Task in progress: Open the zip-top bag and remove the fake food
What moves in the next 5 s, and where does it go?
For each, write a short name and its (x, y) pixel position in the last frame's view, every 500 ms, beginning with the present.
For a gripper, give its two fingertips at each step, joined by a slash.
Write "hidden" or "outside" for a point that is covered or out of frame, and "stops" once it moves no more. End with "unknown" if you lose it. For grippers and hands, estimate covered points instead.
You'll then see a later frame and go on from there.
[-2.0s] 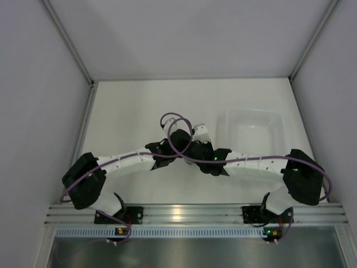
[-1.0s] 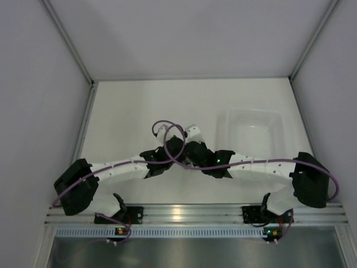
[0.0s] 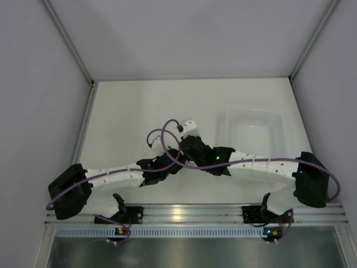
clear zip-top bag: (189, 158) (190, 157) (193, 157) (198, 154) (202, 154) (199, 155) (190, 158) stops
dark round fake fruit: (187, 158) (188, 158) (190, 159) hidden hidden hidden (186, 162) (185, 165) (188, 166) (189, 163) (190, 160)
robot's left gripper: (184, 160)/(184, 160) (181, 158)/(185, 157) (183, 158)/(190, 158) (186, 152)/(196, 153) (193, 149)/(202, 150) (189, 151)/(190, 152) (179, 148)/(179, 148) (189, 156)/(190, 156) (188, 159)/(192, 161) (185, 157)/(191, 159) (190, 159)/(190, 159)
robot's right gripper: (188, 145)/(189, 145) (188, 149)/(188, 149) (191, 150)/(191, 150) (199, 148)/(199, 148) (205, 148)/(205, 147) (201, 149)/(202, 149) (193, 152)/(194, 152) (197, 151)/(198, 151) (203, 151)/(203, 151) (197, 150)/(198, 150) (192, 152)/(193, 152)

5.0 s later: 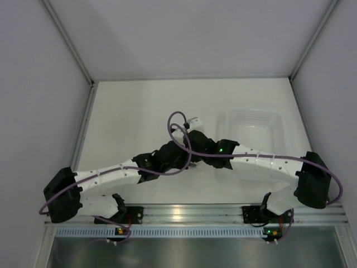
clear zip-top bag: (192, 158) (192, 158) (192, 158) (196, 159) (198, 159) (202, 157) (205, 155) (203, 155) (195, 154) (184, 156) (184, 156)
dark round fake fruit: (190, 160) hidden hidden (191, 162) (193, 162) (200, 160) (204, 159) (203, 158) (193, 159) (180, 160) (179, 160)
robot's left gripper: (190, 159)/(190, 159) (188, 156)/(188, 156) (185, 157)/(190, 157) (189, 157)/(193, 158) (189, 158)/(196, 160) (193, 157)/(201, 160) (195, 156)/(201, 158) (195, 158)/(195, 158) (183, 156)/(183, 156) (179, 154)/(179, 154) (183, 155)/(185, 156)
robot's right gripper: (192, 152)/(192, 152) (186, 149)/(187, 149) (188, 152)/(188, 152) (192, 154)/(193, 154) (197, 154)/(198, 154) (200, 150)/(200, 150) (203, 149)/(204, 148) (207, 147)/(208, 147) (198, 146)/(198, 146) (188, 151)/(189, 150) (191, 151)/(191, 150)

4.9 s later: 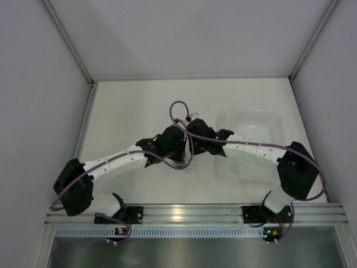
clear zip-top bag: (184, 156) (186, 157) (188, 158) (188, 159) (192, 159) (198, 158) (205, 156) (207, 156) (207, 156) (207, 156) (203, 155)
dark round fake fruit: (179, 160) (182, 161) (185, 160) hidden hidden hidden (206, 159) (205, 159) (204, 159) (203, 158) (200, 158)
robot's left gripper: (183, 155)/(185, 155) (181, 159)/(186, 160) (184, 158)/(188, 160) (182, 155)/(186, 155) (189, 160)/(196, 160) (194, 158)/(204, 158) (199, 156)/(212, 157) (203, 160)/(217, 161) (201, 158)/(214, 159) (198, 156)/(211, 158) (194, 155)/(206, 157)
robot's right gripper: (190, 150)/(190, 150) (194, 149)/(195, 149) (196, 149)/(197, 149) (185, 155)/(186, 155) (194, 155)/(194, 155) (204, 153)/(204, 152) (212, 152)/(213, 152) (218, 155)/(218, 155) (216, 156)/(216, 155) (214, 155)/(214, 155) (205, 147)/(205, 146)

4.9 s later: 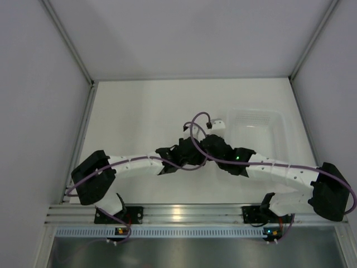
clear zip-top bag: (204, 155) (201, 155) (196, 151) (187, 140) (182, 133) (184, 126) (188, 116) (191, 116) (191, 118) (187, 121) (181, 125)
dark round fake fruit: (200, 158) (198, 156) (190, 154) (176, 150) (166, 147) (190, 154) (222, 157) (245, 159) (258, 159) (265, 166) (270, 171)
robot's left gripper: (194, 156)/(206, 158) (190, 155)/(202, 158) (184, 155)/(196, 159) (168, 151)/(180, 151) (161, 150)/(172, 150) (181, 154)/(191, 159) (216, 157)/(225, 165) (240, 157)/(250, 166) (239, 153)/(253, 164) (206, 147)/(222, 157) (164, 144)/(184, 145)
robot's right gripper: (206, 148)/(206, 148) (200, 145)/(200, 145) (193, 141)/(193, 140) (189, 136)/(189, 136) (188, 133)/(189, 133) (187, 132)/(188, 132) (199, 110)/(199, 110) (198, 110)/(199, 110) (198, 111)/(199, 111) (196, 113)/(196, 113) (187, 118)/(188, 118)

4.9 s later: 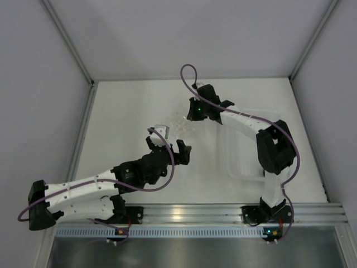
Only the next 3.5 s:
robot's left gripper: (169, 144)/(190, 146) (146, 143)/(166, 140) (135, 145)/(154, 139) (117, 138)/(136, 130) (105, 134)/(125, 126) (89, 140)/(112, 133) (78, 149)/(102, 142) (79, 152)/(103, 145)
robot's right gripper: (188, 118)/(188, 118) (183, 120)/(188, 120) (190, 111)/(201, 111) (224, 107)/(246, 106) (261, 123)/(287, 124) (281, 138)/(309, 141) (291, 146)/(320, 150) (294, 149)/(324, 153)

